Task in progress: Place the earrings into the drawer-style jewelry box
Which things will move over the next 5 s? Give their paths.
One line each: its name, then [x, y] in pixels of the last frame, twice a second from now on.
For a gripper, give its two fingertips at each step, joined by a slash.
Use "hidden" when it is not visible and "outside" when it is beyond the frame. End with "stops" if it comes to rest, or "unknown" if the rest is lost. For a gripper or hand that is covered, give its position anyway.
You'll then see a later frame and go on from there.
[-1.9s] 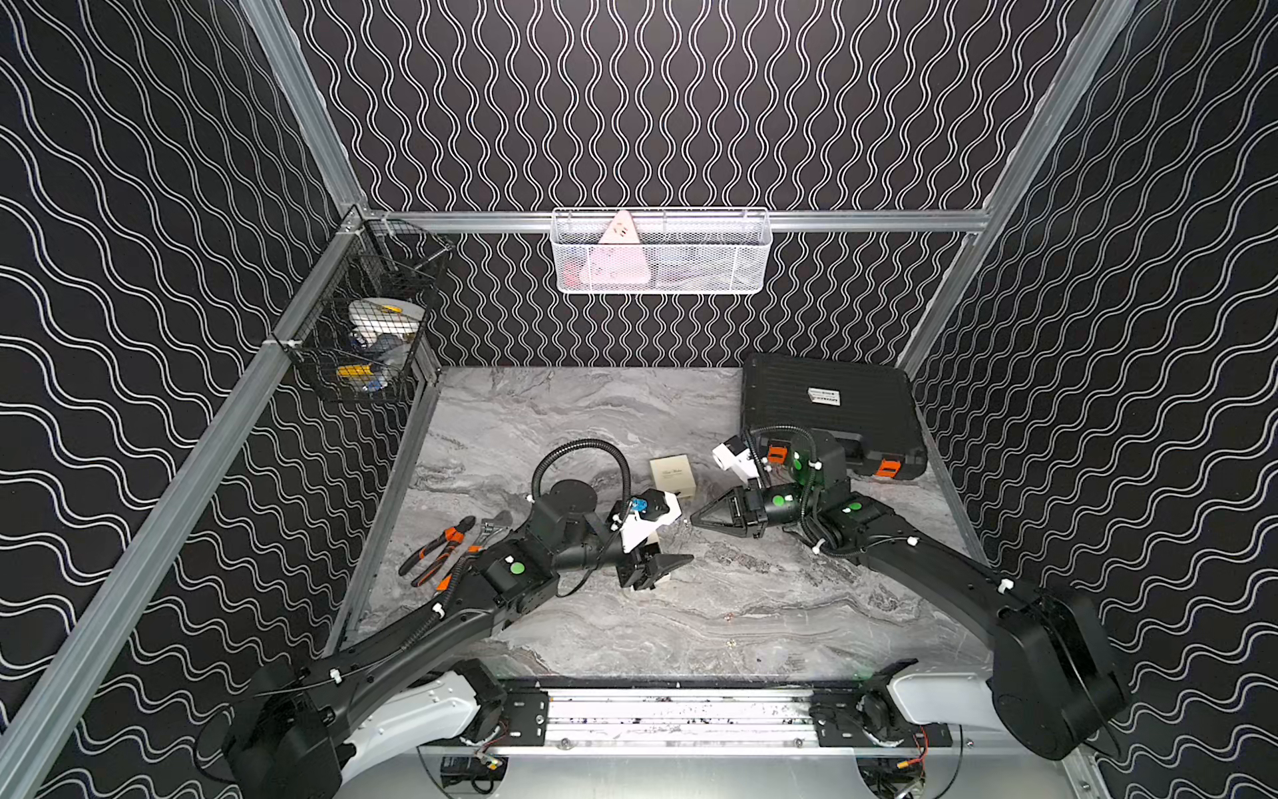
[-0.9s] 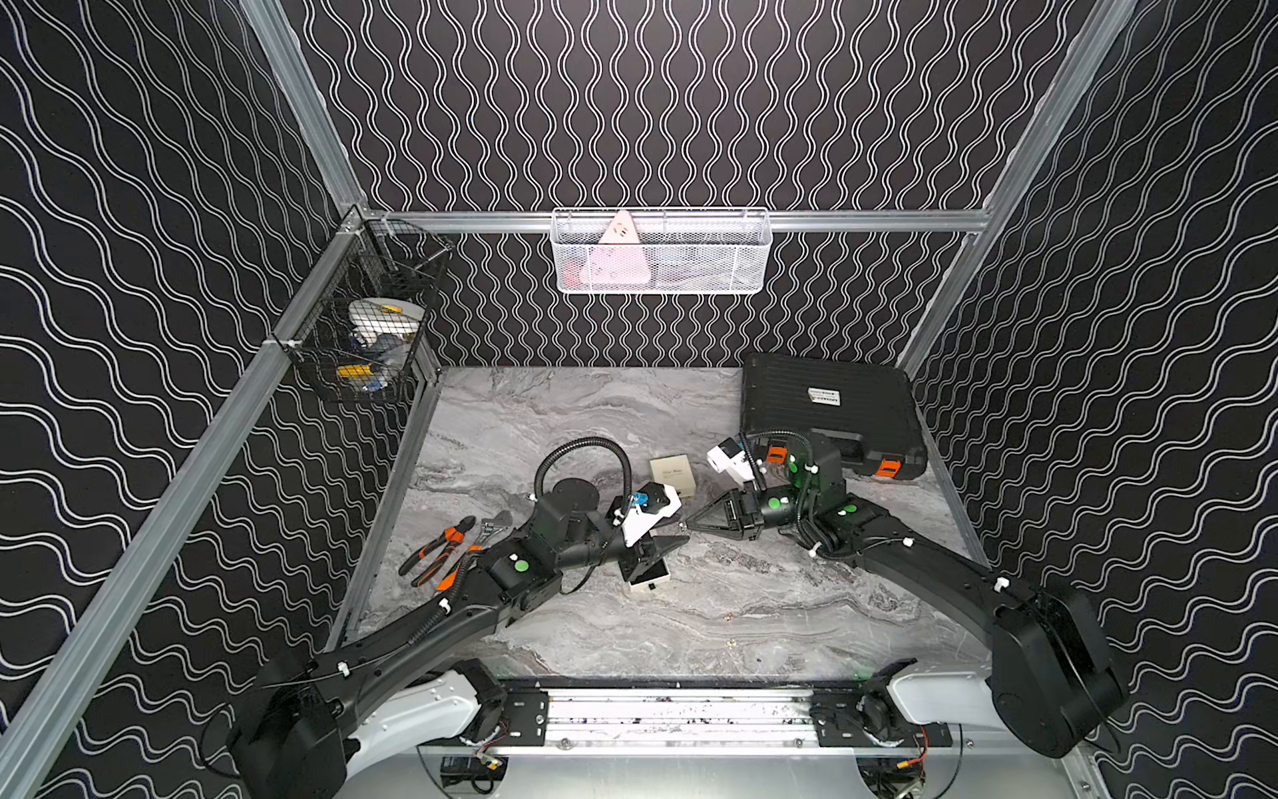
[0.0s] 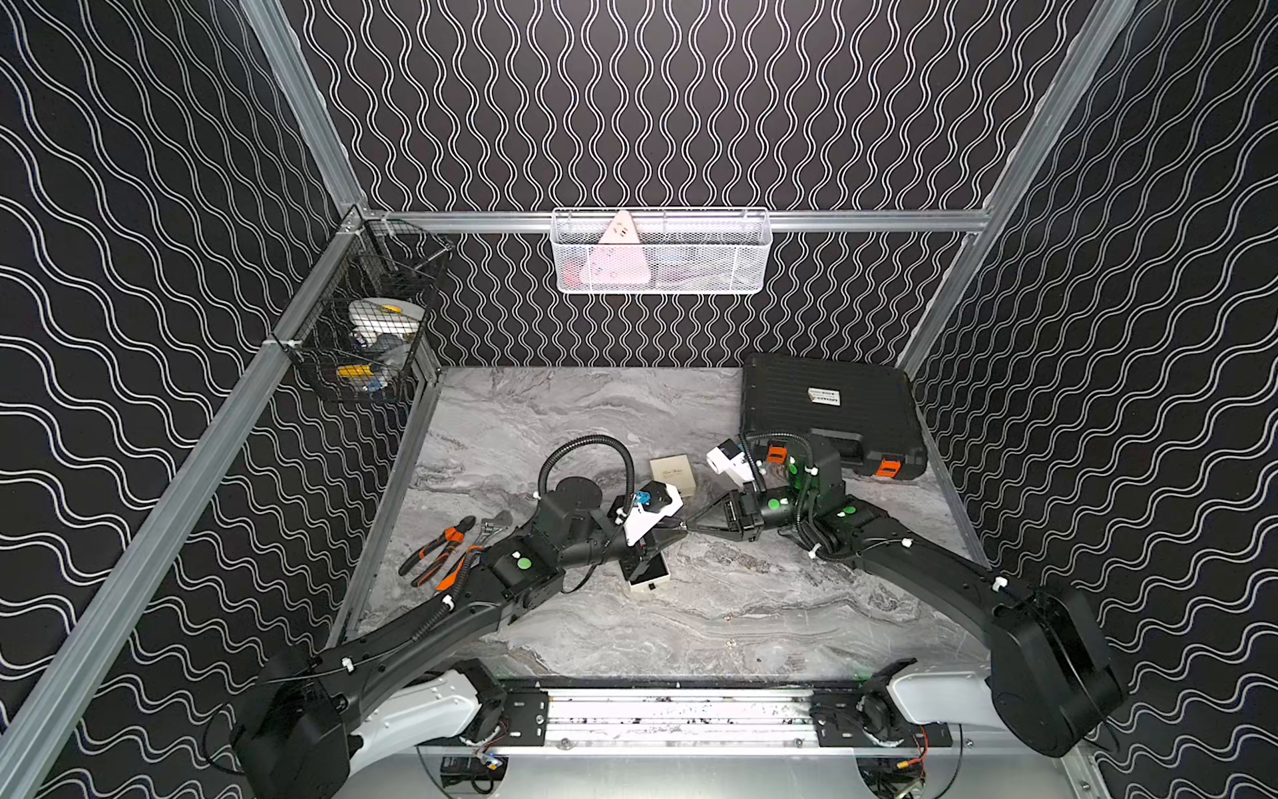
robot's left gripper: [681, 523]/[686, 534] [683, 526]/[683, 527] [678, 523]/[679, 525] [670, 541]/[671, 543] [664, 532]/[665, 534] [664, 533]/[665, 535] [661, 532]/[662, 534] [661, 533]/[662, 535] [652, 518]/[667, 553] [662, 546]/[679, 593] [673, 546]/[692, 589]

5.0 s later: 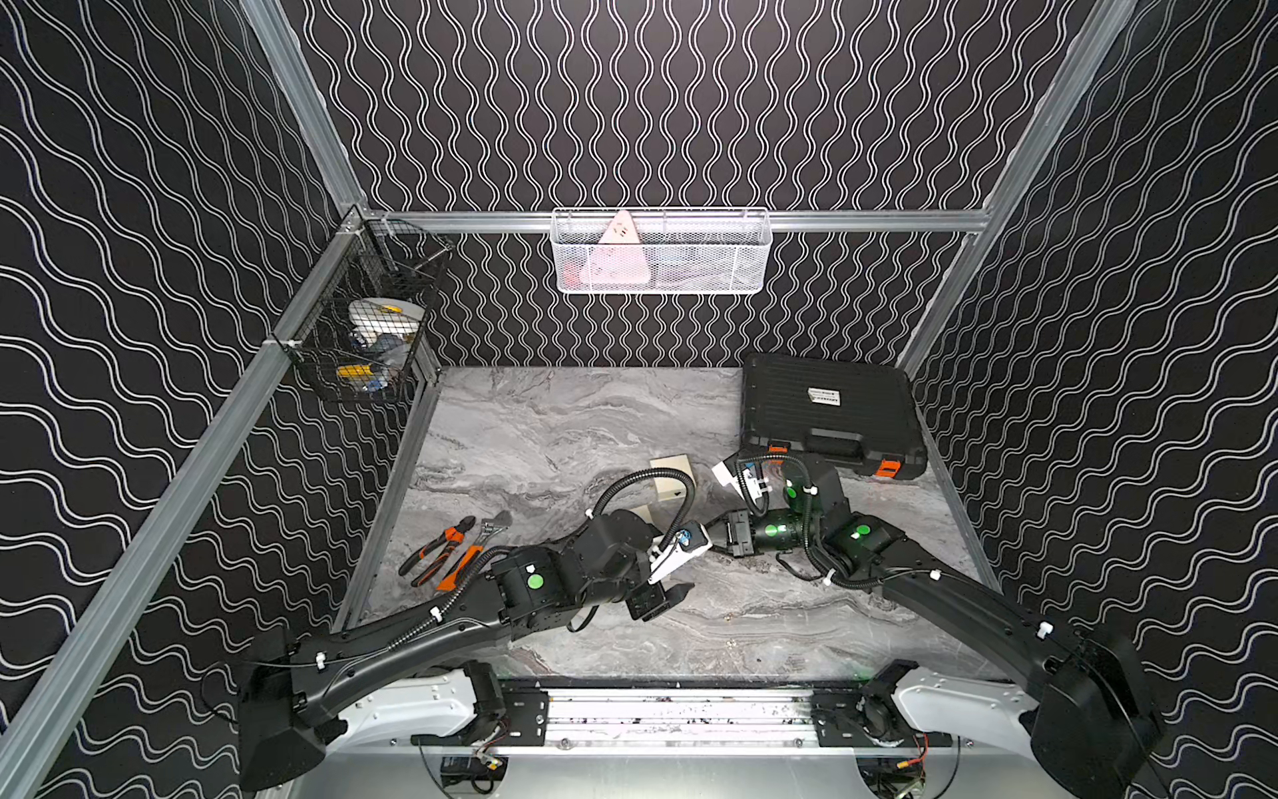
robot's left gripper: [674, 546]/[692, 587] [675, 535]/[689, 558] [680, 537]/[685, 547] [677, 537]/[681, 544] [653, 539]/[658, 545] [631, 530]/[638, 533] [620, 534]/[627, 535] [624, 544]/[630, 545] [625, 550]/[632, 550] stops
robot's right gripper: [688, 539]/[689, 539] [683, 539]/[683, 539] [682, 538]/[682, 538] [678, 537]/[682, 537] [702, 533]/[712, 535] [704, 522]/[716, 527] stops

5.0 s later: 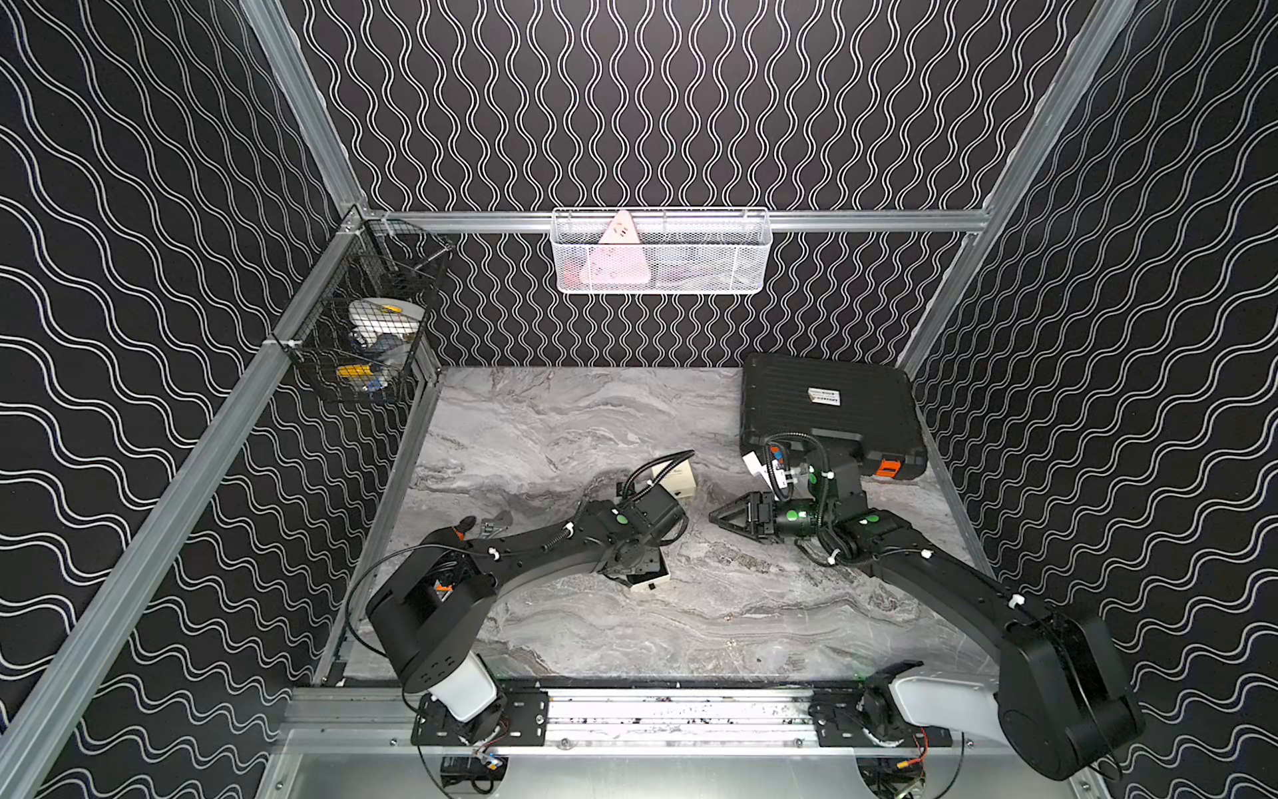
robot's left gripper: [628, 557]/[635, 557] [631, 558]/[637, 557] [632, 558]/[638, 558] [631, 560]/[638, 560] [631, 562]/[638, 562] [632, 562]/[638, 562] [626, 561]/[644, 560] [625, 559]/[645, 558] [596, 529]/[646, 527] [609, 466]/[654, 465] [624, 491]/[664, 488]
robot's right gripper: [710, 517]/[719, 523] [711, 517]/[719, 522] [711, 517]/[719, 523] [711, 518]/[719, 524] [711, 518]/[719, 524] [712, 518]/[719, 524] [712, 515]/[719, 521] [711, 515]/[718, 521] [696, 535]/[705, 540] [660, 598]/[672, 599] [653, 606]/[666, 609]

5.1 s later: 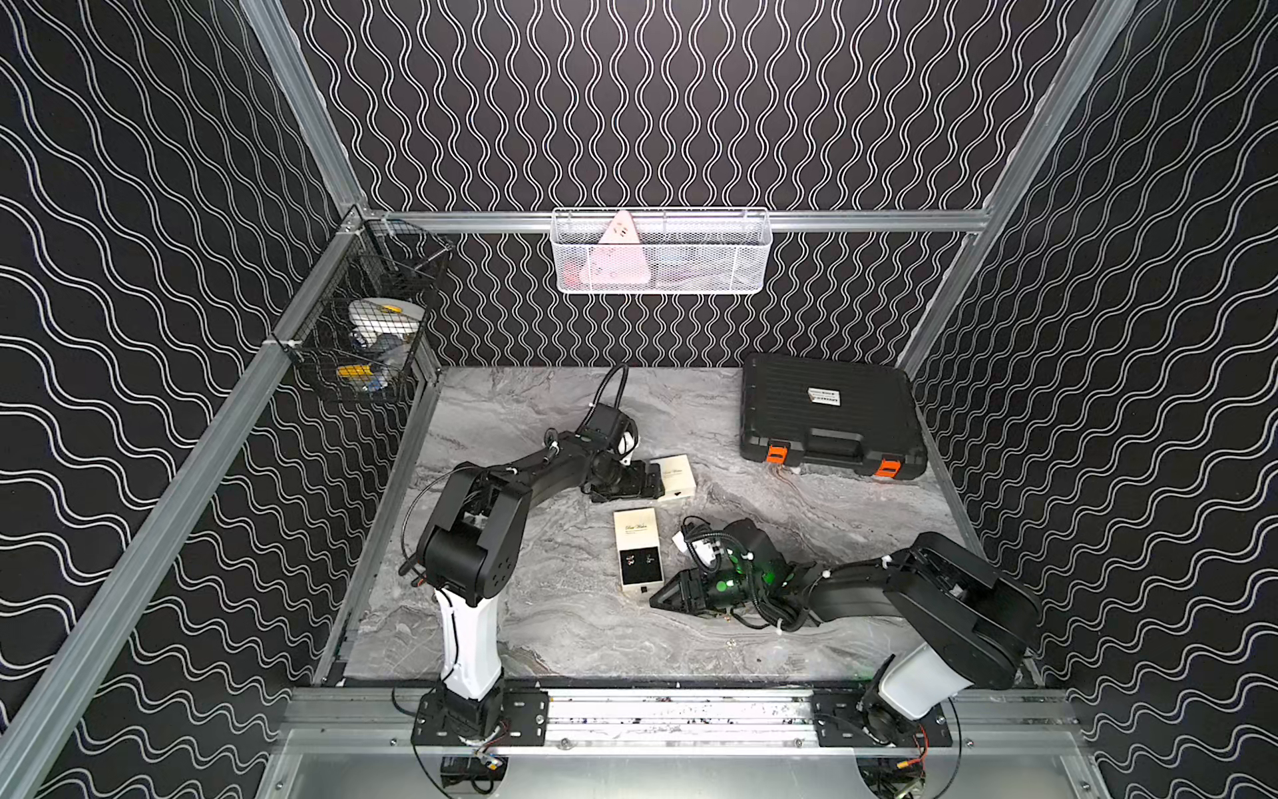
cream drawer jewelry box: [639, 549] [639, 548] [639, 544] [637, 535] [625, 527] [622, 524] [621, 521] [612, 513] stops
robot's left gripper: [623, 494]/[663, 491] [620, 508]/[660, 504] [619, 517]/[659, 512] [616, 520]/[656, 515] [595, 506]/[638, 500] [597, 499]/[639, 494] [603, 503]/[644, 497] [588, 492]/[631, 487] [563, 470]/[610, 464] [646, 467]/[688, 456] [654, 450]/[693, 439]
robot's right gripper: [651, 604]/[663, 606] [643, 589]/[655, 593] [641, 575]/[652, 581] [631, 563]/[641, 568] [617, 551]/[627, 556] [625, 551]/[637, 557] [616, 540]/[627, 545] [603, 535]/[615, 540] [609, 530]/[624, 533] [692, 464]/[708, 471] [686, 463]/[701, 470]

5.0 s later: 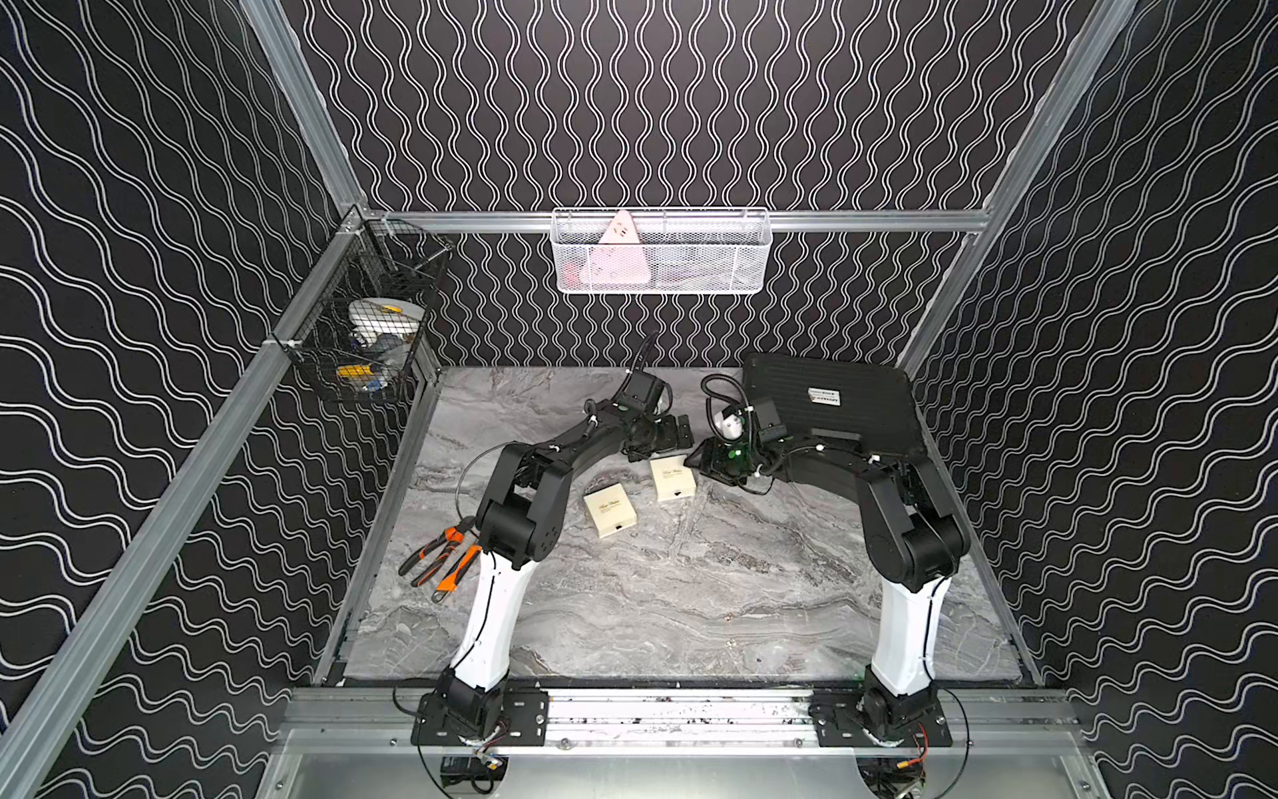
cream drawer jewelry box: [673, 477] [686, 504] [699, 533] stops
robot's left gripper: [654, 450]/[693, 439] [667, 484]/[704, 474] [671, 549]/[710, 543] [630, 548]/[671, 540] [599, 532]/[642, 522] [635, 542]/[680, 540] [648, 537]/[692, 535] [647, 542]/[690, 541] [644, 540]/[688, 541] stops
robot's right gripper: [686, 463]/[701, 470] [697, 490]/[712, 498] [715, 525]/[731, 533] [709, 519]/[725, 527] [692, 518]/[708, 525] [712, 518]/[724, 522] [710, 531]/[717, 533] [706, 533]/[711, 535] [705, 535]/[706, 535] [708, 534]/[708, 534] [725, 535]/[726, 535]

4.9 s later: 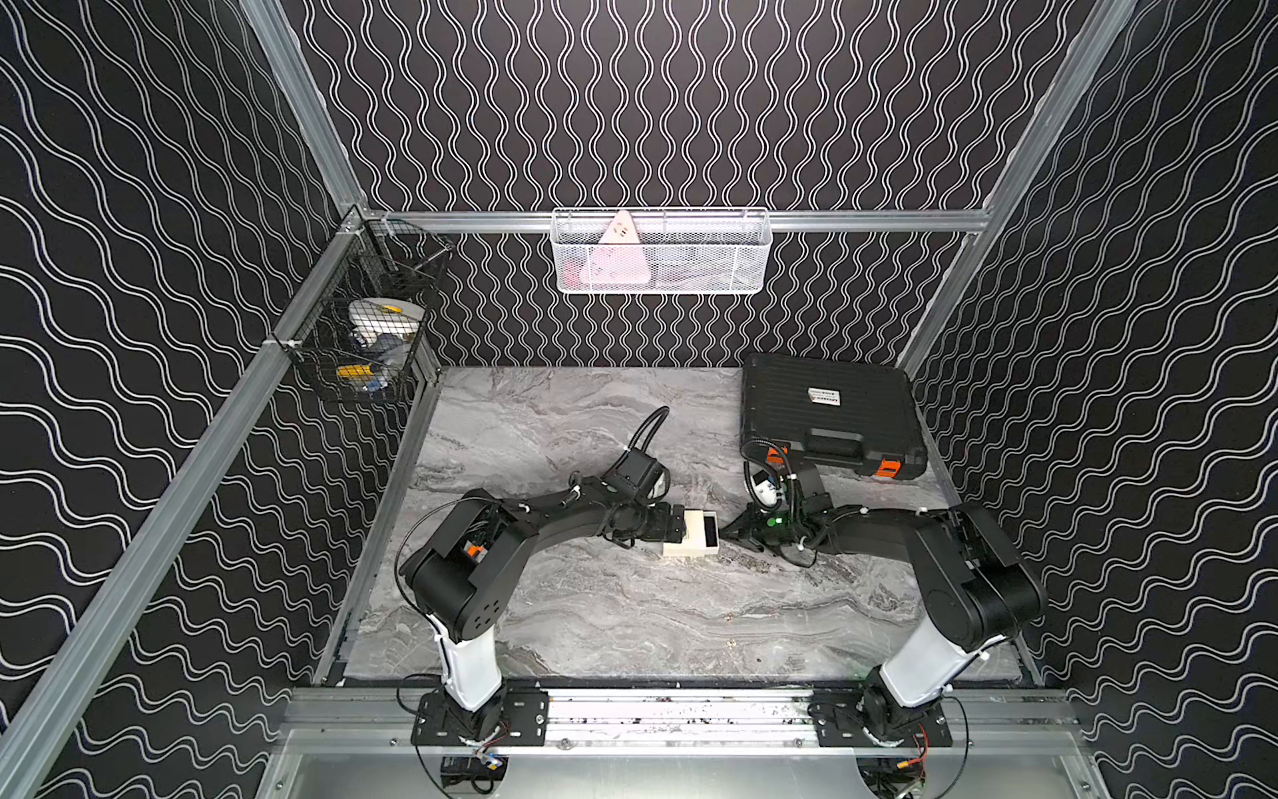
robot's left gripper: [638, 536]/[680, 537] [638, 532]/[680, 533] [638, 531]/[680, 531] [638, 529]/[681, 530] [635, 521]/[684, 524] [651, 578]/[699, 580] [664, 546]/[710, 548] [653, 538]/[698, 537] [645, 570]/[692, 575] [632, 604]/[677, 608] [634, 606]/[679, 610]
robot's right gripper: [720, 534]/[721, 535] [736, 536]/[737, 536] [739, 535]/[739, 535] [738, 533]/[738, 533] [736, 497]/[750, 507] [698, 505]/[711, 513] [705, 521]/[717, 530] [707, 534]/[720, 542] [736, 580]/[749, 581] [729, 613]/[737, 612] [727, 615]/[732, 614]

